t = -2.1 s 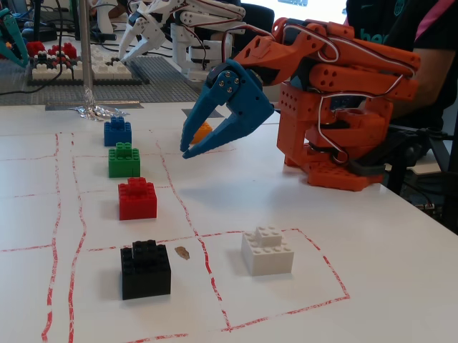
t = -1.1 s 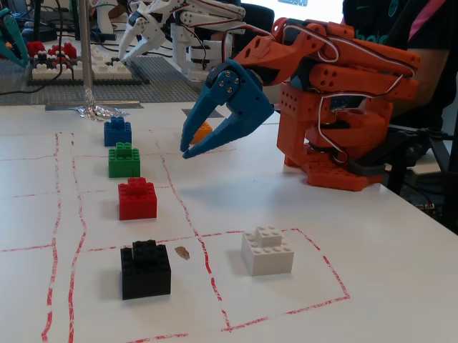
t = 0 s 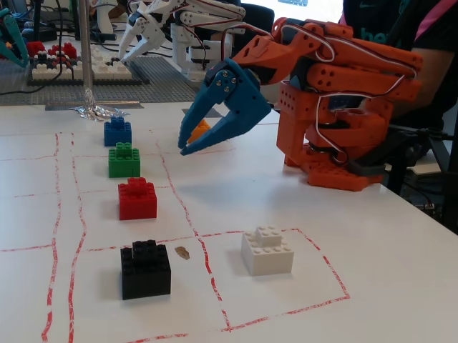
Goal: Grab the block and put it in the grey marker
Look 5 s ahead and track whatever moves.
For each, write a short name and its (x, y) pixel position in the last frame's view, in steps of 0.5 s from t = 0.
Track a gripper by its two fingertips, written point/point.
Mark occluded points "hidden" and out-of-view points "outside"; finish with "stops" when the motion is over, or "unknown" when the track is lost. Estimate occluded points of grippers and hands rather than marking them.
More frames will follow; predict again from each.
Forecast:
orange toy block: (198, 131) (198, 131) (198, 131) (198, 131) (198, 131) (198, 131) (198, 131) (198, 131) (193, 124) (185, 114) (177, 83)
blue robot gripper: (180, 147)/(182, 154) (186, 113)/(189, 119) (197, 94)/(201, 99) (212, 87)/(215, 90) (220, 84)/(223, 86) (203, 93)/(230, 100) (193, 108)/(217, 120) (188, 123)/(207, 136) (185, 122)/(201, 134) (180, 112)/(195, 124) (162, 80)/(193, 92)

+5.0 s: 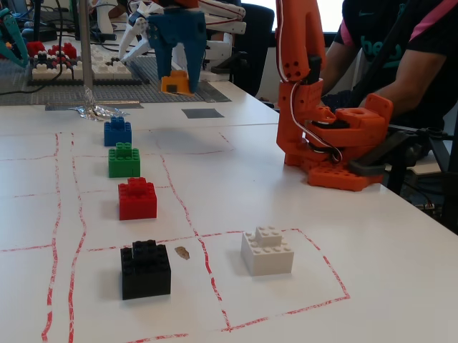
orange toy block: (177, 83) (205, 71) (201, 92) (206, 100) (207, 106) stops
blue robot gripper: (162, 80)/(193, 92) (190, 79)/(218, 79) (187, 99)/(213, 99) (190, 106)/(218, 104) (185, 108)/(220, 109) (181, 102)/(223, 109) (182, 101)/(208, 108) (183, 100)/(193, 107) (188, 131)/(191, 138) (188, 153)/(190, 160) (186, 153)/(187, 160)

